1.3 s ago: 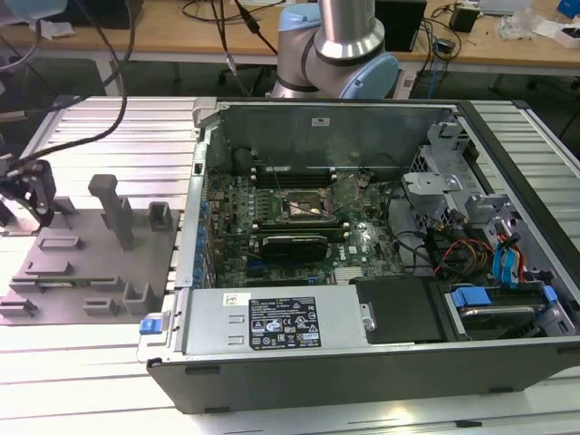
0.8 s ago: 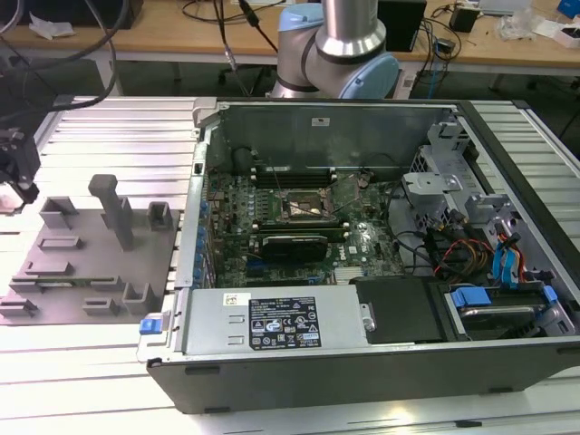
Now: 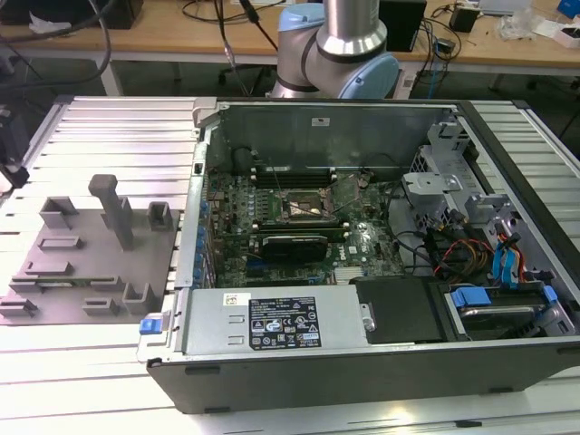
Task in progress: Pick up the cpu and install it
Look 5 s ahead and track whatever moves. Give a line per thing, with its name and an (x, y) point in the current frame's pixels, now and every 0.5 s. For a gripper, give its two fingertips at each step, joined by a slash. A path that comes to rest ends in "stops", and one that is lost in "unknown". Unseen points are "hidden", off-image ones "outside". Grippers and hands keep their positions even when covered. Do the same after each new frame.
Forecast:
square silver CPU: (1, 184) hidden hidden hidden hidden hidden hidden hidden hidden (6, 123) (24, 123)
gripper: (20, 184)/outside (14, 175)/outside (3, 158)/outside outside outside outside outside (4, 126)/outside (18, 126)/outside (35, 126)/outside (57, 126)/(13, 127)

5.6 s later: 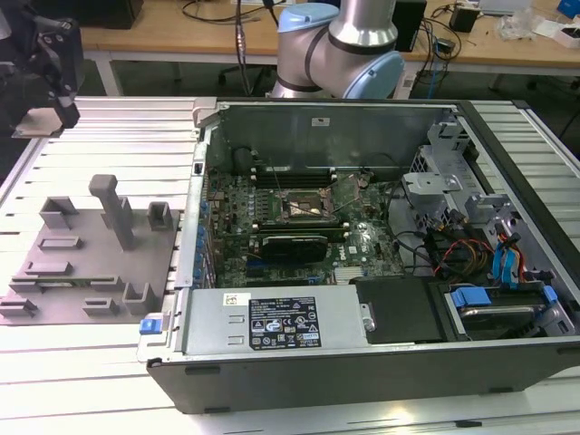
square silver CPU: (38, 123) (48, 123) (58, 123) (68, 123) (79, 123) (89, 123) (100, 123) (110, 123) (119, 123) (128, 123) (136, 123)
gripper: (71, 126)/(28, 127) (81, 126)/(38, 127) (92, 126)/(49, 127) (101, 126)/(58, 127) (109, 126)/(66, 127) (120, 126)/(77, 127) (129, 126)/(86, 127) (138, 126)/(96, 127) (146, 126)/(104, 127) (155, 126)/(114, 127) (163, 126)/(121, 127)

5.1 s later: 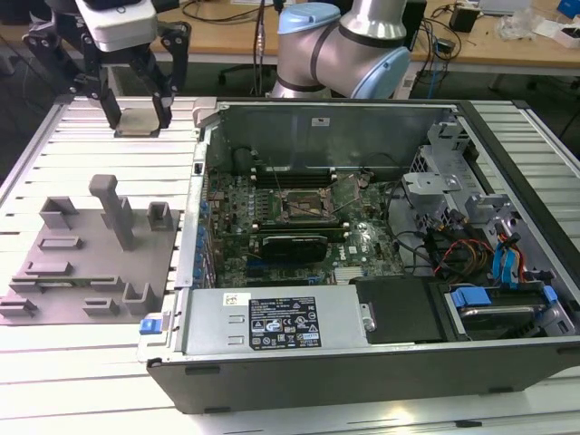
square silver CPU: (138, 123) (144, 123) (151, 123) (161, 123) (172, 123) (183, 123) (194, 122) (207, 122) (222, 122) (233, 122) (244, 122)
gripper: (164, 126)/(122, 127) (170, 126)/(129, 127) (176, 126)/(134, 127) (184, 126)/(142, 127) (192, 126)/(150, 127) (204, 126)/(163, 127) (216, 126)/(175, 127) (228, 126)/(188, 127) (242, 126)/(201, 127) (257, 126)/(216, 127) (267, 126)/(227, 127)

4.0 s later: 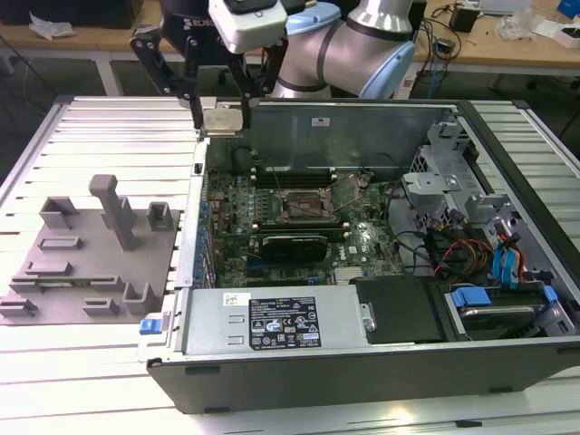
square silver CPU: (222, 122) (233, 122) (244, 122) (255, 122) (266, 122) (280, 122) (287, 123) (287, 126) (287, 128) (287, 130) (288, 133)
gripper: (242, 126)/(201, 127) (257, 126)/(216, 127) (267, 126)/(227, 127) (278, 126)/(238, 127) (289, 126)/(249, 127) (303, 126)/(264, 127) (306, 127)/(266, 127) (306, 130)/(267, 130) (306, 132)/(267, 133) (306, 134)/(267, 135) (306, 137)/(268, 137)

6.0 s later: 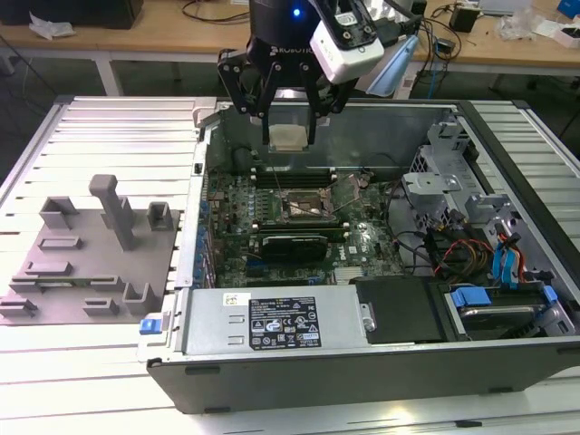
square silver CPU: (288, 138) (288, 144) (287, 151) (286, 159) (287, 160) (289, 160) (289, 160) (289, 160) stops
gripper: (306, 142)/(268, 143) (306, 148)/(268, 148) (305, 155)/(268, 155) (304, 162)/(268, 162) (305, 163)/(270, 163) (305, 163)/(271, 163) (306, 163)/(272, 163) (305, 164)/(272, 164) (305, 166)/(272, 166) stops

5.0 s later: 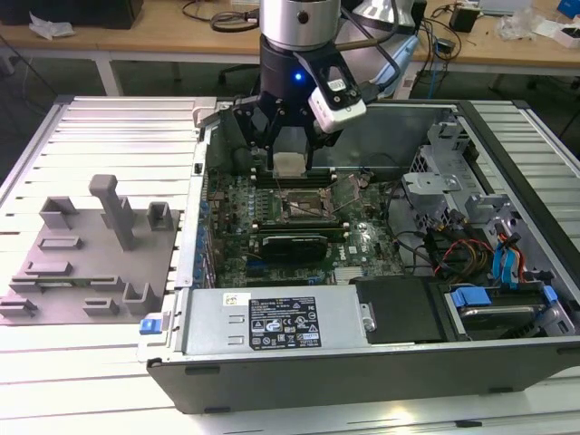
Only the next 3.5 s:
square silver CPU: (289, 165) (290, 166) (293, 168) (302, 172) stops
gripper: (305, 168)/(272, 168) (305, 169)/(273, 170) (310, 172)/(279, 172) (316, 175)/(286, 175) stops

